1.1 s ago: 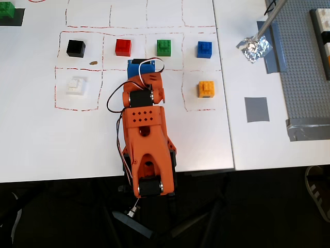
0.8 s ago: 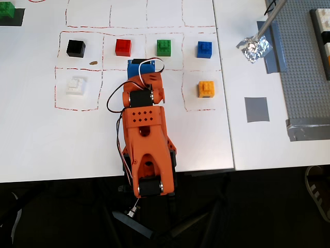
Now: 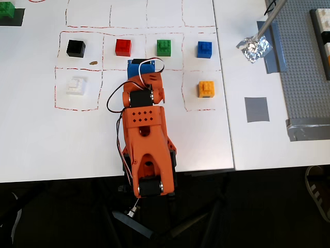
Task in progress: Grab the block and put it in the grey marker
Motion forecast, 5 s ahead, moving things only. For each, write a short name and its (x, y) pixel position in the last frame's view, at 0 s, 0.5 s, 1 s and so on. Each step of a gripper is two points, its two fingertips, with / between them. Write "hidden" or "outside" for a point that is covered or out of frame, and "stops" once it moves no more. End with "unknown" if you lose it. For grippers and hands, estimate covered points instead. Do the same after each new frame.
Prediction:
gripper: (138, 64)/(138, 64) (123, 52)/(123, 52) (93, 41)/(93, 41) (73, 38)/(77, 26) (78, 55)/(82, 33) (82, 60)/(85, 38) (87, 61)/(90, 42) (87, 60)/(89, 48) (83, 54)/(92, 43) (150, 56)/(165, 51) (220, 89)/(235, 89)

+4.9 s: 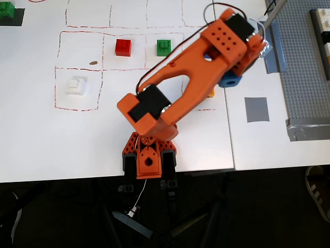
gripper: (211, 80)/(227, 79) (248, 104)/(262, 104) (259, 112)/(273, 110) (254, 118)/(268, 117) (249, 119)/(263, 117) (252, 117)/(278, 115) (269, 106)/(276, 103) (219, 41)/(219, 41) (176, 10)/(176, 10) (140, 46)/(140, 46) (136, 65)/(136, 65)

